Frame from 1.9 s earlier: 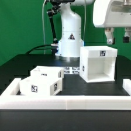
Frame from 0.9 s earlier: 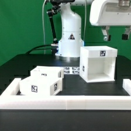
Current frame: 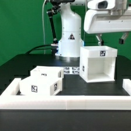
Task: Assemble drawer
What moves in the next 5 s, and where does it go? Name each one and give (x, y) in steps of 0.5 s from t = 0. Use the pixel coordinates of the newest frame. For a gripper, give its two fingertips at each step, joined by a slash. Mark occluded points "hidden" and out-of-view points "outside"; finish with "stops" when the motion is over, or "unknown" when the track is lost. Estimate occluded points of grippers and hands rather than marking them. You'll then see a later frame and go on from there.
white drawer housing: (98, 64) (98, 64) (98, 64) (97, 64) (95, 65) (94, 69) (97, 74) (99, 78) (101, 78) (103, 77) (105, 77)
gripper: (103, 45)/(119, 44) (105, 49)/(120, 47) (105, 52)/(118, 51) (110, 51)/(111, 51) (110, 51)/(111, 51) (109, 56)/(110, 56) (114, 60)/(116, 60) (117, 63)/(118, 63) (119, 62)/(120, 62) (123, 64)/(125, 64) (122, 62)/(123, 62)

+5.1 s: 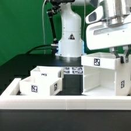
white drawer housing: (106, 77) (112, 77) (117, 78) (118, 79) stops
gripper: (121, 62)/(122, 62) (118, 62)/(119, 61) (120, 62)/(120, 62) (121, 66)/(122, 66) (114, 65)/(125, 65) (107, 55)/(125, 51) (93, 49)/(116, 45) (77, 52)/(100, 48) (55, 60)/(77, 57) (52, 64)/(73, 63) (48, 74)/(68, 75)

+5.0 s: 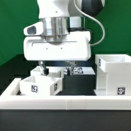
white drawer with knob: (41, 86) (41, 86) (41, 86) (41, 86) (41, 86) (41, 83) (42, 82) (53, 82) (58, 85) (63, 86) (68, 87)
gripper: (48, 74)/(68, 75) (47, 83)/(66, 85) (47, 89)/(67, 91) (53, 90)/(60, 90) (56, 90)/(57, 90) (57, 87)/(59, 87) (57, 84)/(58, 84) (63, 83)/(64, 83) (63, 84)/(64, 83) (63, 84)/(63, 83) (68, 84)/(68, 84)

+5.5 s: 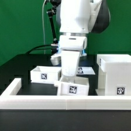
white drawer with knob: (73, 88) (76, 88) (78, 89) (82, 89) (87, 89) (87, 89) (88, 90) (90, 90) (95, 91) (96, 91) (96, 91)
gripper: (71, 85)/(71, 85) (64, 85)/(63, 85) (76, 85)/(77, 84) (78, 85)/(78, 85) (79, 85)/(79, 84) (81, 85)/(81, 85) (83, 86)/(83, 86) (84, 86)/(84, 86) (89, 87)/(89, 86) (89, 88)/(88, 86) (87, 79)/(85, 74)

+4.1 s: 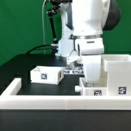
white drawer with knob: (96, 91) (96, 91) (96, 91) (96, 91) (96, 91) (102, 91) (110, 91) (115, 91) stops
gripper: (89, 87)/(89, 87) (88, 86)/(88, 85) (83, 78)/(82, 73) (70, 82)/(69, 76) (65, 93)/(62, 85) (83, 95)/(79, 87) (89, 95)/(86, 87) (97, 95)/(92, 87) (61, 89)/(62, 81) (51, 69)/(55, 65) (50, 70)/(57, 66)

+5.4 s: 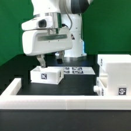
white drawer with knob: (47, 75) (47, 75) (47, 75) (47, 75) (47, 75) (47, 75) (49, 75) (61, 73) (67, 72) (69, 72) (71, 72)
gripper: (45, 67)/(59, 64) (44, 69)/(61, 66) (45, 69)/(63, 67) (50, 72)/(67, 71) (55, 78)/(71, 77) (59, 78)/(65, 77) (62, 77)/(63, 77) (77, 72)/(78, 72) (78, 72)/(79, 72) (75, 71)/(76, 71) (74, 71)/(75, 71)

